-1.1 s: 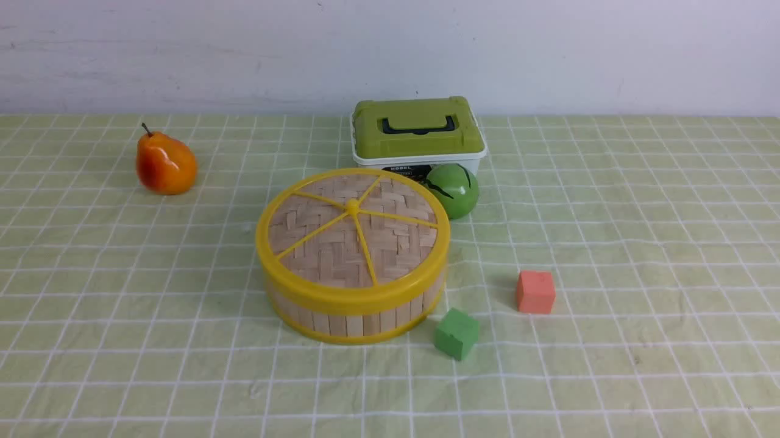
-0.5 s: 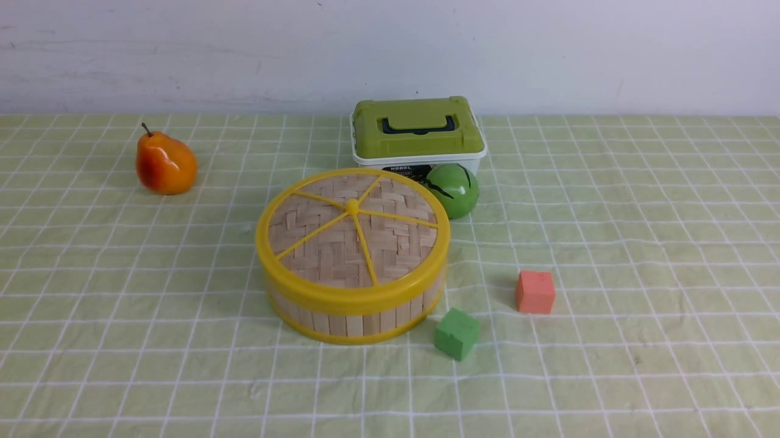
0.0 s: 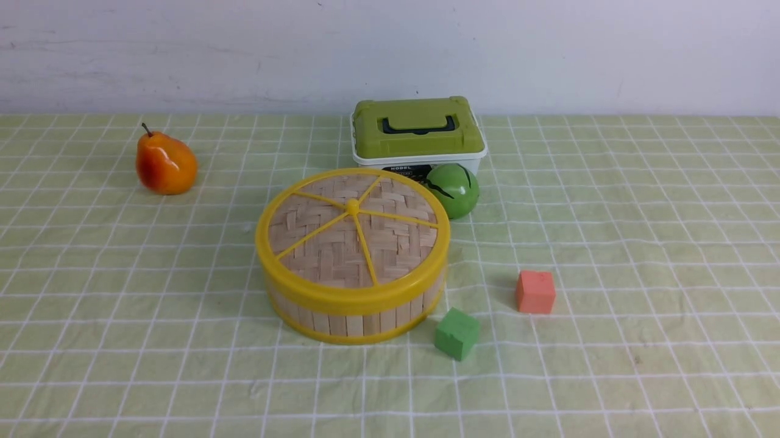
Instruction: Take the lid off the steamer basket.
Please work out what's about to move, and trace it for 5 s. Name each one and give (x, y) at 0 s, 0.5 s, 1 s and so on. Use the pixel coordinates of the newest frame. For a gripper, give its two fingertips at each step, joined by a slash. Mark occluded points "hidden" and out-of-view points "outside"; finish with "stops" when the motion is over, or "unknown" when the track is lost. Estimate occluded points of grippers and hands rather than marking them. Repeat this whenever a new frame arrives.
yellow-rimmed woven steamer lid: (353, 237) (353, 237) (353, 237) (353, 237) (353, 237) (353, 237) (353, 237) (353, 237) (353, 237) (322, 209) (187, 129)
robot's left gripper: outside (4, 437)/(14, 437) outside outside (5, 30)/(5, 30) (289, 135)/(289, 135) (354, 149)/(381, 153) (351, 189)/(379, 195) (356, 205)/(371, 208) (355, 178)/(365, 180) (148, 63)/(162, 63)

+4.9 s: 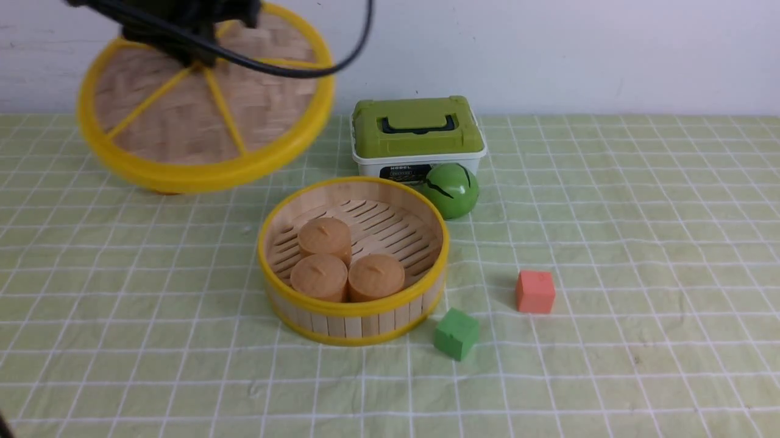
yellow-rimmed woven steamer lid: (206, 97) (136, 235) (162, 281) stops
robot's left gripper: (204, 47)/(218, 48) (139, 206)/(151, 204) (156, 245)/(177, 240) (44, 9)/(56, 6) (40, 232)/(40, 232) (61, 390)/(61, 390) (7, 426)/(7, 426) outside stops

